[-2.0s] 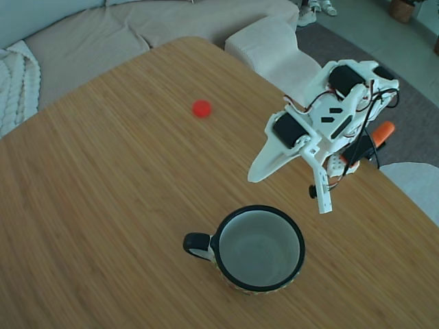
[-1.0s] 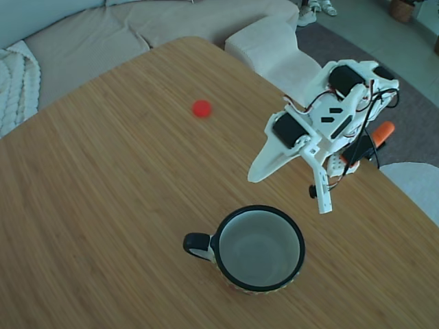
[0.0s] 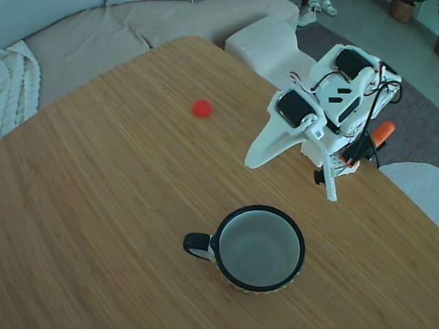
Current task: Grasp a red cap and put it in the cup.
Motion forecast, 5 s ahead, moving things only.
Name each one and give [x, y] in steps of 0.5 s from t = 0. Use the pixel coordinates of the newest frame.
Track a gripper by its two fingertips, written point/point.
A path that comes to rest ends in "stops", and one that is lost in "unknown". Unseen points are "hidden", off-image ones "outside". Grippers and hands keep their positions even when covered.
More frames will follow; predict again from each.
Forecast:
gripper: [249, 168]/[249, 168] [209, 132]/[209, 132] [181, 84]/[180, 83] [194, 61]/[193, 61] [213, 66]/[212, 66] [222, 90]/[221, 90] [216, 102]/[216, 102] [208, 104]/[207, 104] [207, 112]/[206, 112] stops

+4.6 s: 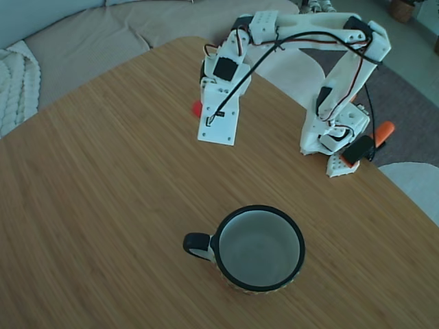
gripper: [208, 111]/[208, 111] [206, 108]/[206, 107] [207, 102]/[206, 102] [202, 102]/[202, 102] [201, 102]/[200, 102] [204, 103]/[180, 96] [204, 102]/[173, 93] [209, 105]/[178, 97] [206, 110]/[175, 103] stops

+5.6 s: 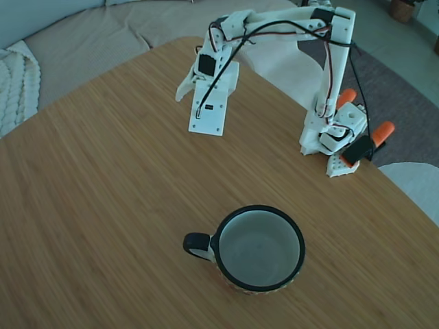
red cap: hidden hidden hidden hidden hidden [191, 94] [207, 96] [245, 112] [287, 135] [290, 152] [279, 193]
gripper: [208, 108]/[177, 101] [208, 109]/[177, 102] [210, 112]/[179, 106] [210, 112]/[198, 110] [208, 110]/[196, 107] [195, 99]/[181, 96] [203, 112]/[188, 109] [244, 108]/[231, 103] [296, 146]/[291, 149] [288, 158]/[282, 161] [293, 202]/[287, 211]

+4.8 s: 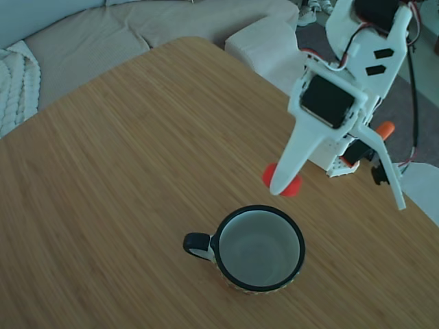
red cap: [282, 180] [272, 220] [248, 228] [260, 217] [267, 220] [273, 227] [276, 230] [268, 240] [255, 254] [251, 259] [251, 259]
gripper: [283, 183]/[275, 190] [281, 225]/[273, 237] [254, 230]/[243, 242] [263, 219]/[251, 231] [271, 212]/[260, 225] [270, 223]/[259, 237] [283, 231]/[274, 246] [275, 227]/[256, 254] [274, 226]/[251, 257] [229, 187]/[192, 204] [218, 129]/[177, 123]

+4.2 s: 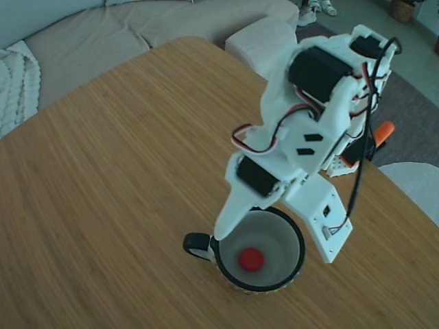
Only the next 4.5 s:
gripper: [255, 216]/[226, 243] [208, 158]/[166, 163] [239, 105]/[205, 90] [289, 104]/[283, 100] [297, 118]/[296, 117] [277, 156]/[277, 155] [265, 182]/[264, 183] [265, 188]/[264, 188] stops

